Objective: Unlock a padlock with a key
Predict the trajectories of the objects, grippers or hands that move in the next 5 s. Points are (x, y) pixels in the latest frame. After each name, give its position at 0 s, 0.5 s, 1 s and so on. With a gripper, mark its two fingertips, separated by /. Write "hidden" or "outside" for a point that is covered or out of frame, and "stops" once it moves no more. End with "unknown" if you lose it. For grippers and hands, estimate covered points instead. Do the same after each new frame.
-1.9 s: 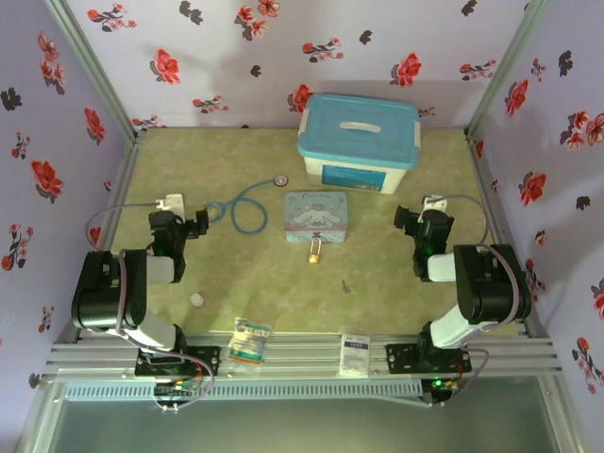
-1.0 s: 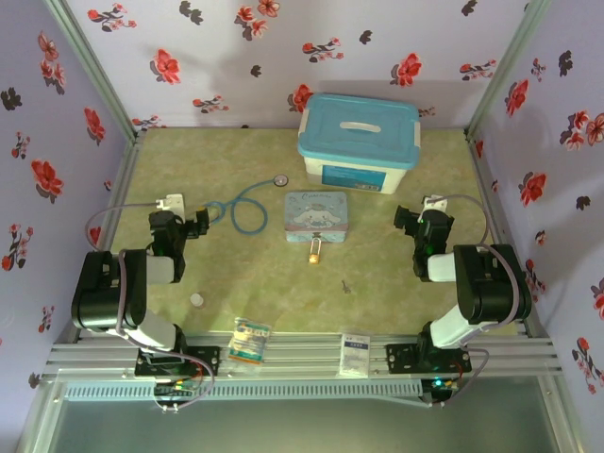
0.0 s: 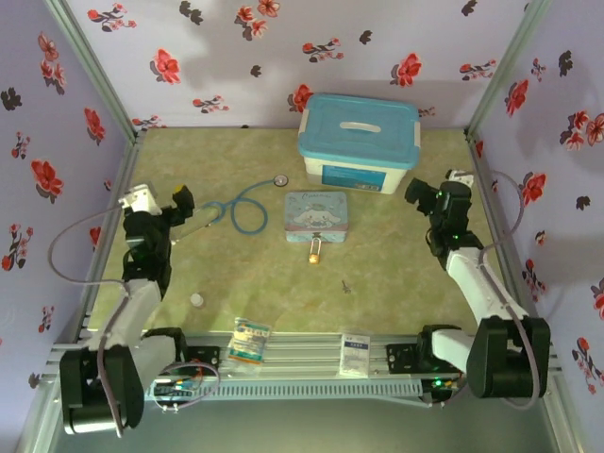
robot's left gripper: (143, 195)/(176, 183) (215, 216)/(238, 209) (268, 261)/(295, 259) (282, 265)/(309, 264) (283, 267)/(309, 265) (283, 267)/(309, 265) (286, 267)/(310, 263) (309, 277)/(328, 271) (320, 282)/(328, 266) (327, 282)/(326, 263) (326, 276)/(325, 266)
robot's right gripper: (419, 185)/(450, 199) (368, 249)/(392, 255) (352, 290)/(368, 290) (350, 291)/(363, 289) (340, 288)/(352, 286) (342, 289)/(351, 288) (347, 288)/(347, 287) (341, 289)/(341, 288) (332, 282)/(333, 282) (320, 279)/(321, 279) (323, 283)/(324, 283)

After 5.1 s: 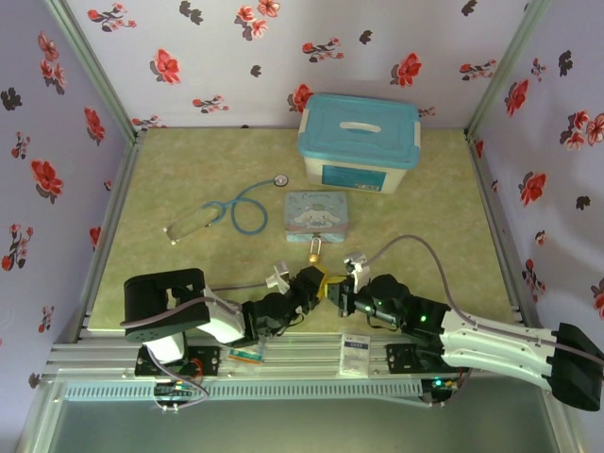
small metal key: hidden (319, 280) (324, 275) (326, 273) hidden hidden hidden hidden (321, 274) (316, 265) (316, 264)
robot's left gripper: (326, 275)/(325, 267) (323, 273)/(323, 273) (322, 264)/(322, 264) (327, 263)/(327, 262) (332, 259)/(332, 259) (331, 261)/(336, 260) (326, 261)/(332, 260) (328, 260)/(328, 260) (318, 261)/(318, 261) (311, 252)/(311, 251) (311, 251)/(311, 251)
robot's right gripper: (325, 283)/(325, 283) (327, 285)/(329, 284) (330, 280)/(342, 271) (323, 286)/(327, 279) (323, 281)/(325, 279) (327, 279)/(328, 278) (328, 280)/(329, 280) (328, 283)/(328, 283) (325, 279)/(335, 269) (319, 267)/(322, 264) (318, 268)/(319, 266)

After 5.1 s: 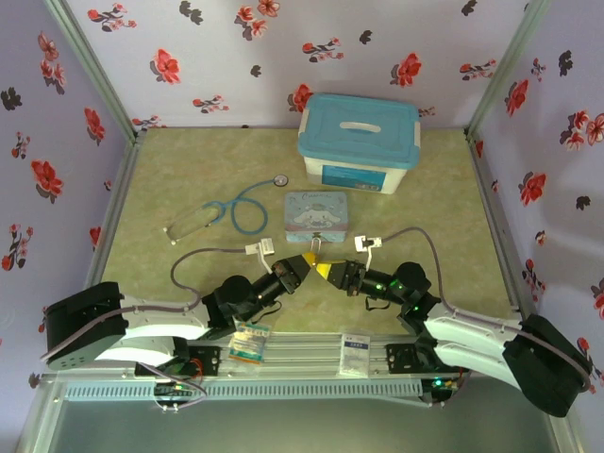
small metal key: (316, 264) (322, 263) (346, 262) (359, 273) (362, 272) (363, 274) (361, 275) (359, 274) (356, 275) (348, 282) (342, 282)
brass padlock: (314, 252) (314, 252) (314, 252) (314, 252) hidden hidden hidden hidden (325, 254) (325, 267) (327, 268)
light blue cartoon tin box: (316, 216) (316, 216) (316, 216) (316, 216) (316, 216) (316, 216) (316, 216) (318, 217) (319, 220) (318, 233) (319, 234)
robot's left gripper: (311, 251)/(311, 251) (300, 255)/(306, 253) (280, 254)/(309, 249) (293, 243)/(324, 244) (298, 244)/(325, 246) (306, 242)/(323, 243) (317, 249)/(326, 248) (322, 256)/(328, 255) (328, 255)/(331, 255) (327, 272)/(329, 271) (330, 270)/(331, 268)
robot's right gripper: (318, 267)/(319, 266) (324, 266)/(324, 266) (355, 271)/(355, 271) (364, 275)/(364, 275) (366, 274)/(367, 274) (368, 277)/(368, 277) (364, 277)/(365, 277) (362, 275)/(362, 275) (361, 277)/(362, 277) (352, 284)/(353, 285) (346, 288)/(346, 288)

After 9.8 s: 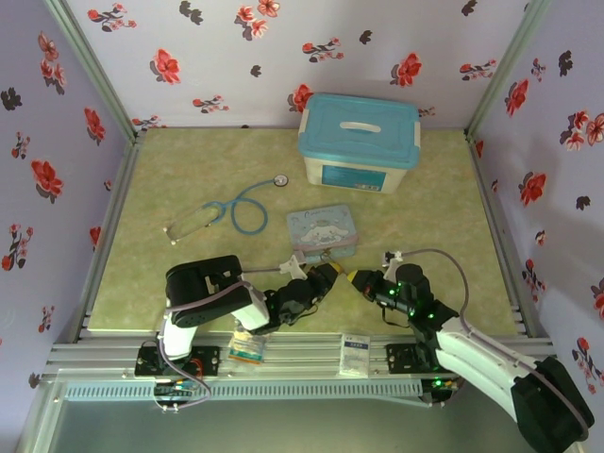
robot's left gripper: (336, 266)/(337, 264) (334, 265)/(335, 263) (335, 265)/(336, 263) (339, 263)/(340, 261) (340, 264)/(341, 262) (339, 261)/(340, 260) (341, 260)/(341, 258) (343, 259)/(343, 257) stops

